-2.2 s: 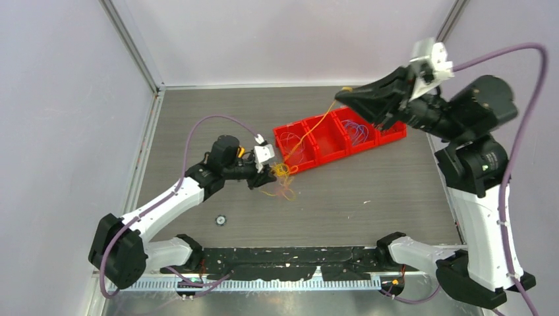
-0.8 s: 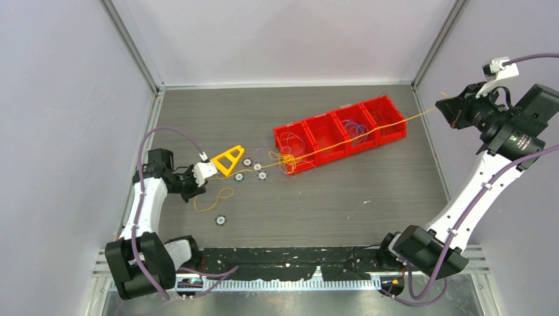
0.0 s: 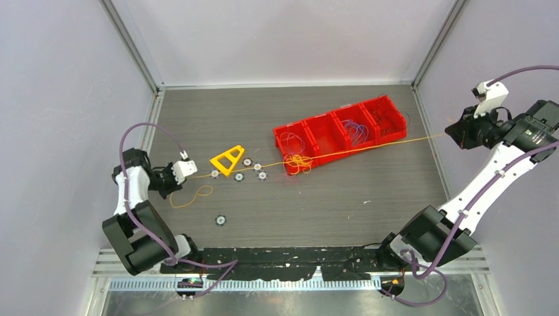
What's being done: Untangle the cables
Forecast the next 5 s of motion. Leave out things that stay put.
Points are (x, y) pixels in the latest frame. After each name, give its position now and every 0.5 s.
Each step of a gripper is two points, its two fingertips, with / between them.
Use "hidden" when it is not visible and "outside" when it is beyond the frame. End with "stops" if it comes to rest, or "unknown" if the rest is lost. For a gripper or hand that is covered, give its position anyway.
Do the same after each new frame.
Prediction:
yellow cable: (210, 183) (200, 187) (220, 178) (262, 165) (280, 159) (289, 149) (292, 155) (291, 157) (301, 143) (317, 130) (327, 126)
yellow cable: (351, 152) (385, 164) (375, 173) (348, 181) (326, 192) stops
yellow cable: (298, 163) (343, 178) (373, 182) (351, 194) (331, 208) stops
thin pink cable: (293, 172) (335, 181) (374, 181) (357, 192) (342, 204) stops
robot's left gripper: (181, 187)/(182, 187) (169, 191)/(170, 191) (205, 160)/(205, 161) (238, 148)/(238, 149) (271, 145)/(271, 146) (292, 142)/(292, 142) (299, 140)/(299, 140) (292, 141)/(292, 141) (287, 152)/(287, 152) (256, 150)/(270, 155) (241, 146)/(259, 158)
robot's right gripper: (448, 129)/(449, 129) (452, 140)/(453, 140) (388, 153)/(389, 152) (360, 153)/(364, 145) (335, 156)/(345, 133) (292, 151)/(303, 125) (282, 153)/(290, 134) (292, 150)/(292, 149) (303, 145)/(303, 144) (331, 118)/(331, 118) (329, 117)/(330, 117)

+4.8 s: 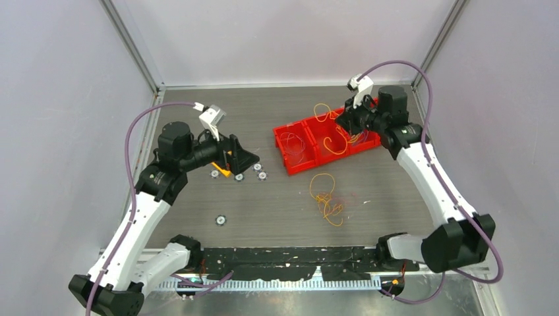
yellow cable: (333, 129) (314, 118) (328, 123) (326, 136) (324, 139) stops
yellow cable: (325, 193) (325, 193) (325, 193) (325, 193) (325, 193) (325, 193) (320, 185) (309, 174) (294, 184) (287, 172) (275, 154)
yellow cable: (330, 209) (330, 209) (330, 209) (330, 209) (330, 209) (330, 209) (323, 200) (309, 187) (287, 197) (282, 189) (279, 172)
thin pink cable: (341, 204) (341, 204) (341, 204) (341, 204) (341, 204) (341, 204) (333, 200) (314, 193) (279, 199) (282, 192) (283, 179)
robot's left gripper: (241, 145)/(259, 157) (240, 146)/(258, 156) (240, 148)/(258, 157) (241, 148)/(259, 156) (238, 150)/(256, 159) (232, 147)/(252, 157) (236, 154)/(254, 165) (244, 157)/(258, 175) (279, 157)/(286, 181) (290, 167)/(291, 168) (275, 148)/(275, 148)
robot's right gripper: (335, 120)/(336, 120) (317, 108)/(317, 108) (338, 115)/(338, 115) (332, 134)/(332, 134) (322, 136)/(337, 124) (334, 193)/(341, 174) (327, 182)/(332, 171) (312, 156)/(313, 155) (295, 163)/(295, 162) (297, 177)/(302, 150) (281, 168)/(293, 144)

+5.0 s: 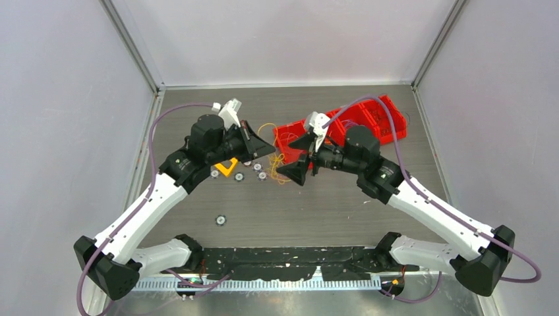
yellow cable: (274, 152) (278, 154) (267, 140) (227, 102) (227, 112) (270, 135) (290, 155) (293, 151) (322, 126) (325, 133) (328, 139)
yellow cable: (279, 170) (284, 176) (280, 166) (290, 192) (280, 213) stops
thin pink cable: (283, 177) (288, 184) (283, 187) (295, 202) (298, 209) stops
robot's left gripper: (274, 148)/(274, 148) (277, 149)/(277, 149) (260, 121)/(260, 121) (223, 90)/(223, 90) (228, 93)/(228, 94) (274, 131)/(275, 132) (293, 148)/(294, 148) (294, 146)/(295, 147) (260, 126)/(276, 131) (251, 130)/(270, 137) (248, 137)/(267, 142)
robot's right gripper: (277, 168)/(288, 144) (267, 168)/(274, 151) (279, 179)/(280, 177) (296, 199)/(297, 197) (301, 211)/(306, 191) (299, 169)/(310, 142) (293, 162)/(305, 137) (301, 147)/(301, 146) (334, 111)/(335, 111) (332, 113)/(333, 112) (328, 140)/(329, 139)

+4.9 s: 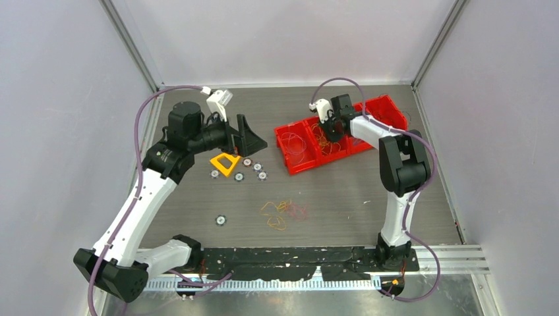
yellow cable: (277, 214) (277, 214) (277, 214) (277, 214) (278, 211) (283, 206) (271, 192) (249, 198) (238, 220) (236, 226) (236, 226)
thin pink cable: (297, 211) (297, 211) (297, 211) (297, 211) (295, 204) (290, 192) (279, 160) (297, 100) (321, 77) (312, 104) (303, 137)
robot's left gripper: (248, 137)/(267, 142) (243, 143)/(261, 154) (249, 165)/(262, 176) (246, 175)/(257, 178) (239, 165)/(251, 170) (264, 160)/(271, 187) (280, 182)/(281, 189) (256, 192)/(258, 199) (250, 199)/(252, 206) (247, 185)/(254, 209) (246, 183)/(254, 207)
robot's right gripper: (328, 139)/(329, 139) (324, 139)/(339, 125) (300, 196)/(305, 175) (303, 223)/(303, 209) (303, 202)/(302, 201) (287, 178)/(287, 177) (280, 139)/(280, 138) (319, 82)/(319, 81) (326, 66)/(327, 66) (316, 93)/(316, 93) (307, 109)/(308, 108)

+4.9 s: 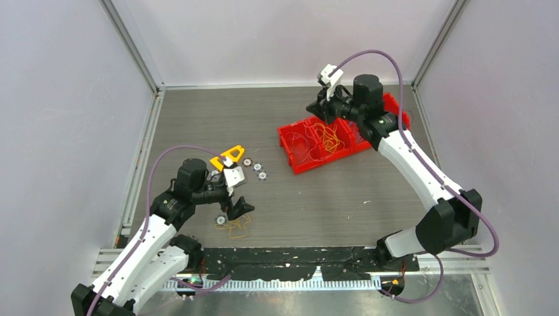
yellow cable: (236, 226) (236, 225) (236, 224) (236, 223) (236, 223) (237, 222) (264, 186) (275, 162) (282, 146) (306, 117) (311, 112)
thin pink cable: (304, 135) (302, 142) stops
robot's left gripper: (246, 183)/(254, 207) (244, 182)/(253, 207) (235, 176)/(249, 197) (230, 177)/(241, 198) (235, 201)/(238, 221) (239, 219)/(240, 220) (267, 181)/(267, 182) (279, 157)/(279, 158) (261, 147)/(261, 147) (263, 145)/(268, 148) (251, 144)/(265, 156)
robot's right gripper: (308, 108)/(308, 108) (303, 108)/(304, 107) (298, 127)/(298, 126) (291, 148)/(299, 135) (299, 143)/(311, 122) (317, 158)/(331, 137) (306, 174)/(314, 152) (276, 166)/(283, 155) (297, 151)/(297, 151) (322, 113)/(323, 112) (334, 103)/(334, 102)

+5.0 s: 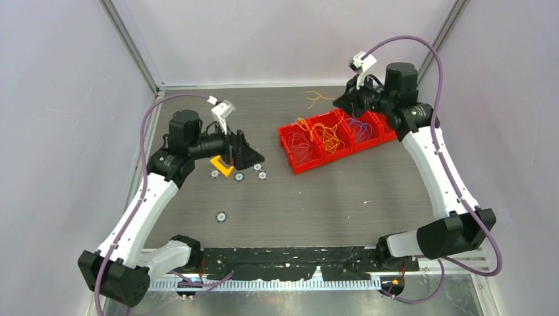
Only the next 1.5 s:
yellow cable: (312, 112) (324, 115) (328, 129) (330, 138)
robot's left gripper: (250, 145)/(264, 157) (247, 155)/(262, 167) (247, 157)/(262, 169) (244, 162)/(259, 173)
robot's right gripper: (334, 103)/(334, 102) (336, 109)/(337, 108) (337, 124)/(338, 124) (329, 136)/(330, 135)

